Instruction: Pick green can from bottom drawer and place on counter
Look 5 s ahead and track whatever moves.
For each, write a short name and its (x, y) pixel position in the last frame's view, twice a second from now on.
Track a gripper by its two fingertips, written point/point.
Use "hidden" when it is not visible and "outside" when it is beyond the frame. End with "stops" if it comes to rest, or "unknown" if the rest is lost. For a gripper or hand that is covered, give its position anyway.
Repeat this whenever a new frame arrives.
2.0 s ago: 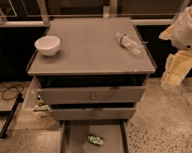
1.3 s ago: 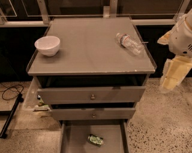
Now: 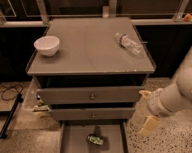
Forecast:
robot gripper: (140, 92)/(141, 134) (139, 97)/(139, 136) (135, 105)/(132, 143) (126, 117)/(119, 151) (120, 123)/(113, 152) (119, 126)/(114, 152) (118, 128)/(112, 152) (116, 131)/(112, 152) (114, 129)/(111, 152) (113, 125)/(109, 152) (112, 126)/(107, 152)

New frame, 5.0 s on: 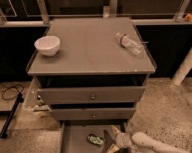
green can: (95, 140) (95, 140) (95, 140) (95, 140) (95, 140) (95, 140) (95, 140) (98, 139) (101, 139) (106, 137) (115, 134)
robot gripper: (112, 126)/(107, 152) (106, 126)/(103, 152) (103, 127)/(99, 152) (101, 129)/(97, 152) (100, 131)/(96, 151) (99, 132)/(95, 149) (98, 134)/(94, 146) (101, 133)/(98, 146) (104, 132)/(101, 145) (109, 130)/(106, 143) (117, 126)/(115, 140)

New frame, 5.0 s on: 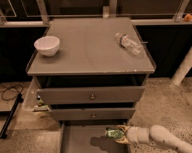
green can: (115, 134) (119, 129) (121, 128) (123, 123) (124, 112) (126, 86) (127, 77) (122, 66) (117, 47) (109, 42) (102, 37)
robot gripper: (117, 126)/(115, 140) (121, 122)/(121, 137) (122, 120)/(122, 135) (124, 114)/(124, 131) (125, 102)/(126, 121) (128, 77)/(127, 97) (128, 68)/(128, 88) (124, 57)/(122, 76) (120, 39)/(116, 58) (113, 35)/(109, 51) (107, 30)/(102, 45)

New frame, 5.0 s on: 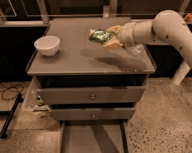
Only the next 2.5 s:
robot gripper: (107, 30)/(102, 45) (104, 31)/(100, 45) (106, 33)/(101, 46) (108, 35)/(102, 46) stops

